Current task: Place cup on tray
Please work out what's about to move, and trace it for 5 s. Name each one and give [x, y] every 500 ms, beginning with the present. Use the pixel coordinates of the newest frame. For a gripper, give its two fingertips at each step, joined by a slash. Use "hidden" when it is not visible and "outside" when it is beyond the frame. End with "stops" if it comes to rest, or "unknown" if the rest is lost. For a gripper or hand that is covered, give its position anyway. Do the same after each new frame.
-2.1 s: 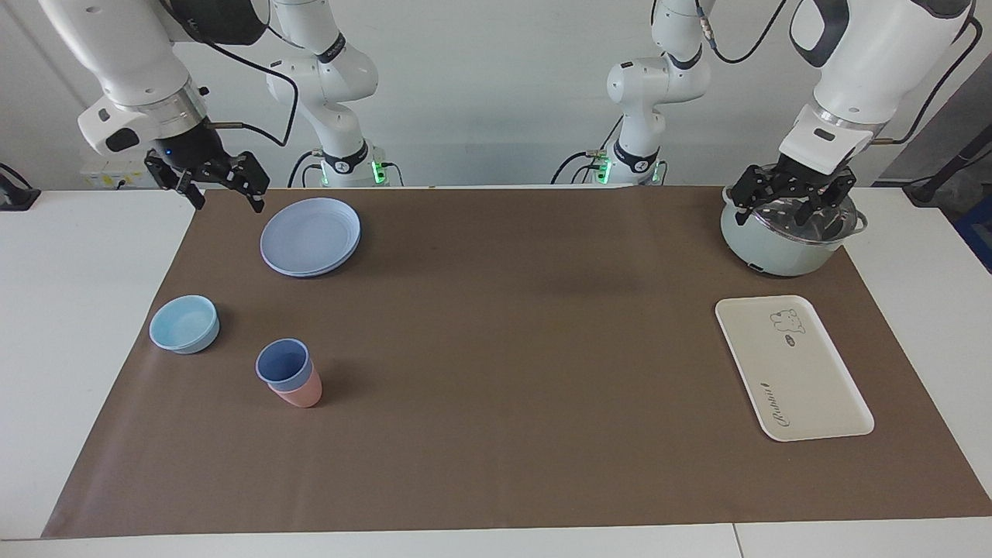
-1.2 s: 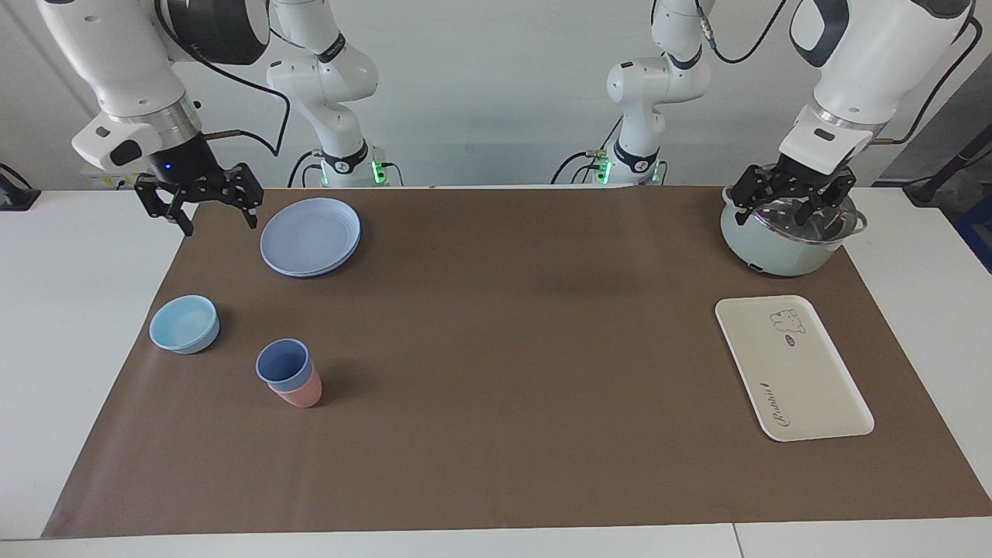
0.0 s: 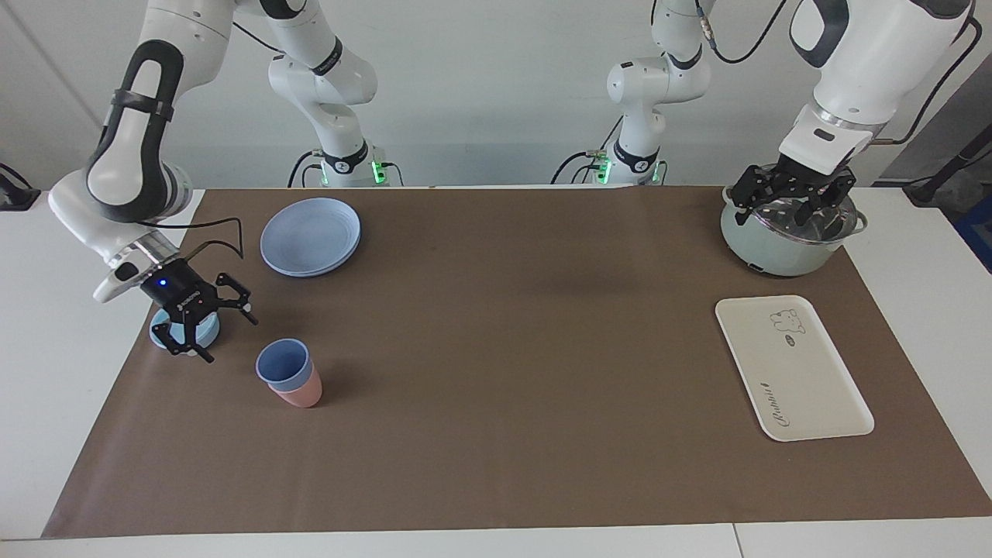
blue cup: [288, 370] [288, 370] [288, 370] [288, 370] [289, 370] [290, 369] [291, 369] [276, 365] [285, 328] [347, 295] [398, 273]
pink cup: [295, 381] [295, 381] [295, 381] [295, 381] [295, 381] [296, 380] [297, 378] [281, 375] [286, 335] [339, 301] [382, 278]
robot's left gripper: [743, 220]/[798, 220] [741, 221]/[796, 221] [741, 220]/[796, 220] [741, 220]/[796, 220] [741, 220]/[796, 220] [741, 220]/[796, 220] [741, 220]/[796, 220] [742, 220]/[797, 220] [750, 222]/[804, 222] [638, 227]/[682, 232] [516, 265]/[545, 265]
robot's right gripper: [214, 360]/[255, 326] [241, 380]/[279, 346] [260, 386]/[297, 350] [269, 390]/[307, 354] [272, 392]/[310, 356] [284, 398]/[323, 363] [289, 397]/[321, 368] [270, 396]/[308, 367] [267, 361]/[306, 330] [335, 320]/[371, 289] [375, 297]/[405, 266]

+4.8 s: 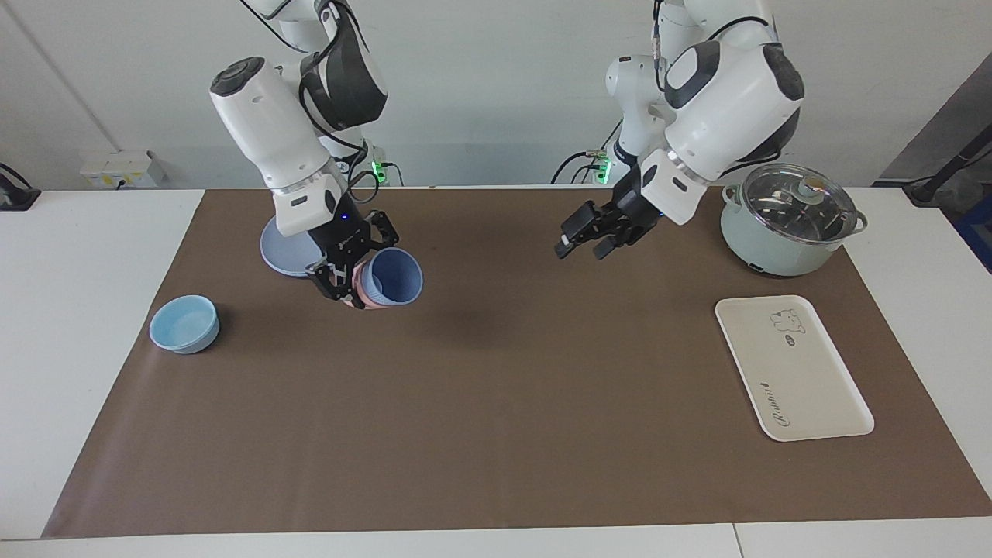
blue cup: [389, 277] [410, 268] [424, 261] [426, 259] [442, 257] [546, 284] [712, 324] [792, 333] [798, 340] [803, 346] [808, 352]
pink cup: [375, 282] [391, 273] [402, 265] [403, 263] [403, 264] [402, 267] [378, 294] [301, 346] [299, 361] [297, 376] [296, 389]
robot's left gripper: [563, 252]/[598, 254] [478, 259]/[504, 259] [436, 246]/[462, 248] [440, 250]/[446, 251] [447, 250]/[451, 250] [571, 280]/[574, 279] [735, 315]/[738, 314] [817, 326]/[821, 326] [838, 329]/[841, 329] [825, 342]/[831, 340] [832, 325]/[865, 321]
robot's right gripper: [361, 307]/[393, 275] [390, 286]/[417, 255] [396, 286]/[421, 256] [398, 285]/[422, 255] [396, 285]/[421, 255] [396, 288]/[420, 258] [363, 317]/[396, 287] [283, 373]/[326, 339] [273, 399]/[315, 371] [270, 410]/[311, 385] [283, 406]/[321, 382]

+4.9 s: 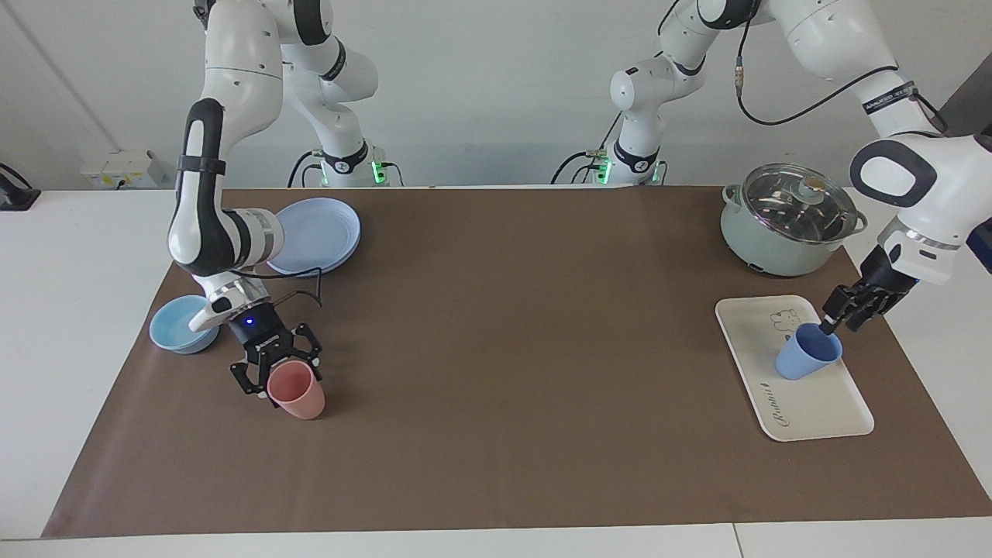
robot's left gripper: [830, 330]/[855, 327] [765, 303]/[813, 297] [770, 218]/[823, 213] [762, 216]/[814, 210] [758, 220]/[810, 215] [756, 214]/[808, 208] stops
robot's right gripper: [282, 407]/[320, 382] [281, 405]/[325, 377] [277, 391]/[327, 366] [276, 377]/[330, 356] [246, 384]/[300, 358] [236, 373]/[290, 340] [203, 314]/[266, 290] [205, 241]/[263, 238] [199, 205]/[252, 210] [181, 200]/[235, 204] [197, 201]/[253, 205]

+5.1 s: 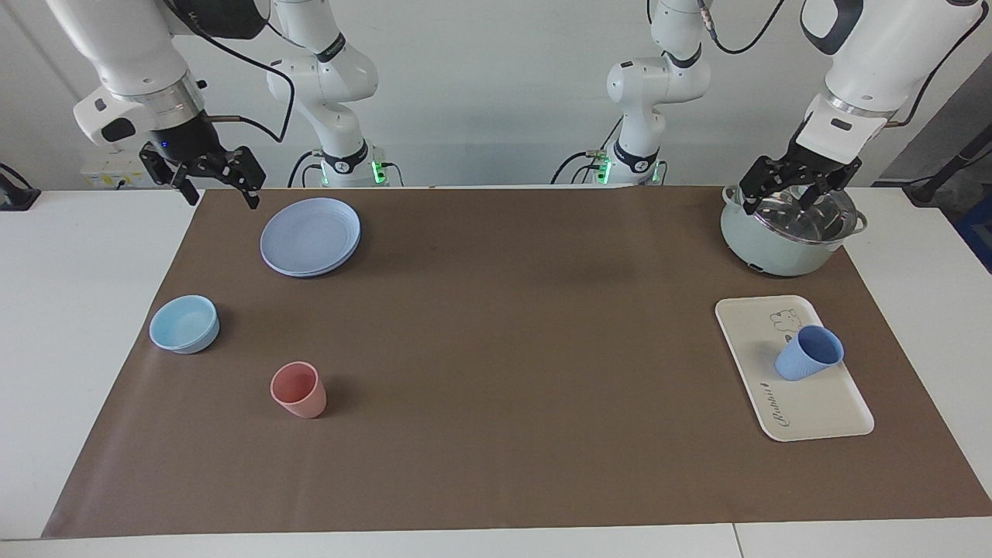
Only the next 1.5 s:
robot's right gripper: [196, 201]/[252, 205] [198, 198]/[253, 202] [211, 197]/[266, 201] [218, 196]/[273, 200]

